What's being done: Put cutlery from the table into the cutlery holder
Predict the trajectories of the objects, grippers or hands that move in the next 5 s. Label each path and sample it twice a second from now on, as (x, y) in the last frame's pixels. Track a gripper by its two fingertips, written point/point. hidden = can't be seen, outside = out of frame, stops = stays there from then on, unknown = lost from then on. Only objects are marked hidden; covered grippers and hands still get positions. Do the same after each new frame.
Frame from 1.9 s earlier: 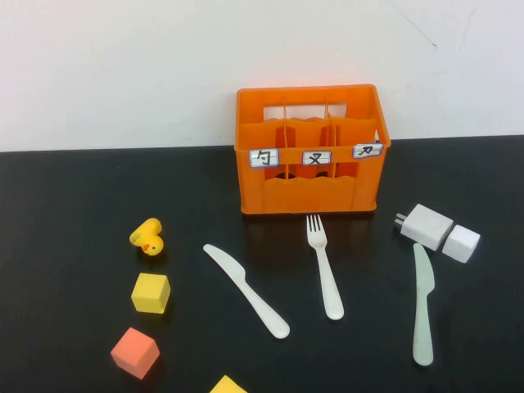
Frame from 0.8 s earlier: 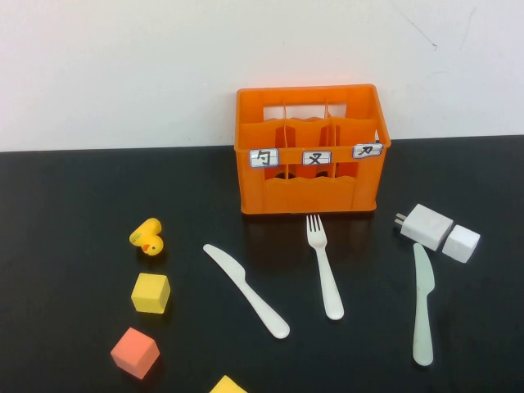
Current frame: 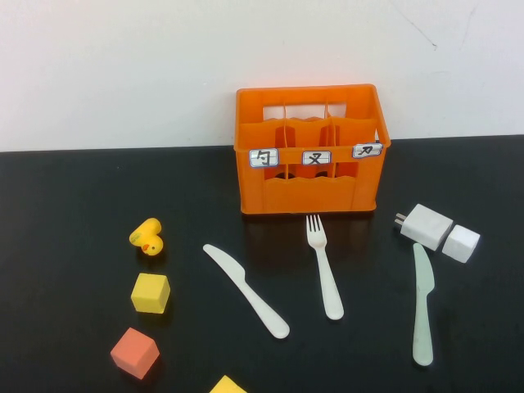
white plastic knife: (247, 291) (247, 291) (247, 291) (247, 291) (247, 291) (246, 292) (244, 293) (241, 290) (231, 257) (234, 162) (304, 65)
robot's left gripper: outside outside (38, 267)/(38, 267) (185, 278)/(185, 278) (225, 294)/(254, 284) (235, 302)/(275, 289) (235, 307)/(268, 302) (250, 309)/(259, 307) (238, 273)/(247, 271) (238, 166)/(249, 163) (314, 62)/(324, 59)

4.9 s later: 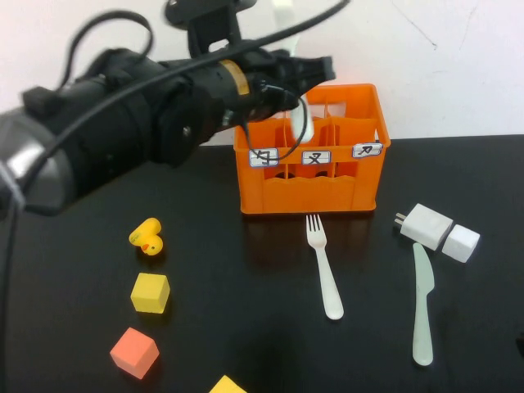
white plastic knife: (293, 69) (350, 51) (348, 85) (346, 119) (346, 139) stops
robot's left gripper: (302, 77)/(312, 74) (355, 46)/(364, 44) (365, 78)/(373, 79) (352, 92)/(381, 99) (314, 32)/(317, 33) (164, 133)/(164, 133) (15, 289)/(16, 289) outside outside (3, 305)/(3, 305) (4, 304)/(4, 304)
robot's right gripper: outside outside (522, 357)/(522, 357) (519, 354)/(519, 354) (522, 333)/(522, 333) (480, 346)/(480, 346) (446, 315)/(446, 315) (348, 266)/(361, 255) (388, 277)/(418, 263) (404, 325)/(435, 313) (419, 321)/(426, 315)

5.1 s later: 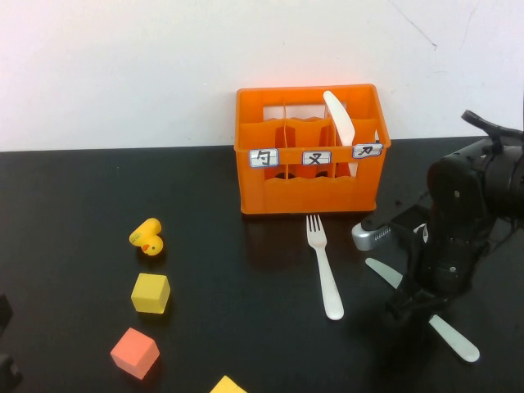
pale green plastic knife: (423, 309) (417, 202) (383, 78) hidden hidden hidden hidden (343, 155) stops
white plastic fork: (325, 267) (325, 267) (325, 267) (325, 267) (325, 267) (325, 267) (314, 268) (305, 269) (303, 270) (301, 271) (285, 199)
robot's right gripper: (419, 321)/(426, 315) (424, 252)/(432, 246) (377, 44)/(387, 39) (350, 52)/(360, 50) (341, 94)/(362, 90) (332, 108)/(341, 103) (349, 263)/(353, 260) (308, 262)/(340, 247) (279, 254)/(310, 236) (285, 273)/(301, 264) (298, 288)/(304, 284)

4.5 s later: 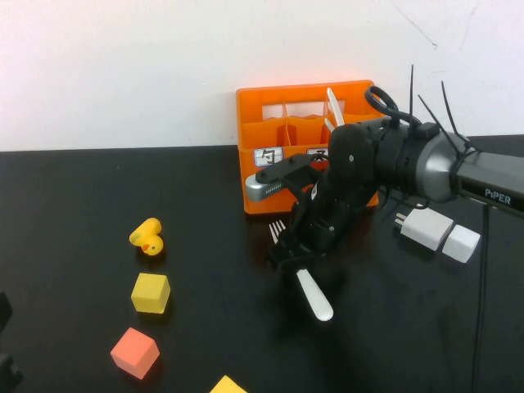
white plastic fork: (301, 271) (285, 199) (270, 126) (254, 54) (289, 39) (309, 54) (305, 92) (310, 132) (305, 138) stops
robot's left gripper: (4, 301)/(4, 301) (4, 302)/(4, 302) (4, 302)/(4, 302) (4, 301)/(4, 301) (4, 301)/(4, 301) (4, 301)/(4, 301) (3, 300)/(3, 300) (3, 300)/(3, 300) (9, 292)/(9, 292) outside outside
robot's right gripper: (285, 273)/(301, 264) (298, 288)/(304, 284) (260, 139)/(267, 134) (250, 52)/(258, 48) (272, 37)/(280, 33) (312, 60)/(315, 59) (301, 91)/(303, 90) (290, 80)/(317, 71) (410, 14)/(411, 13) outside outside

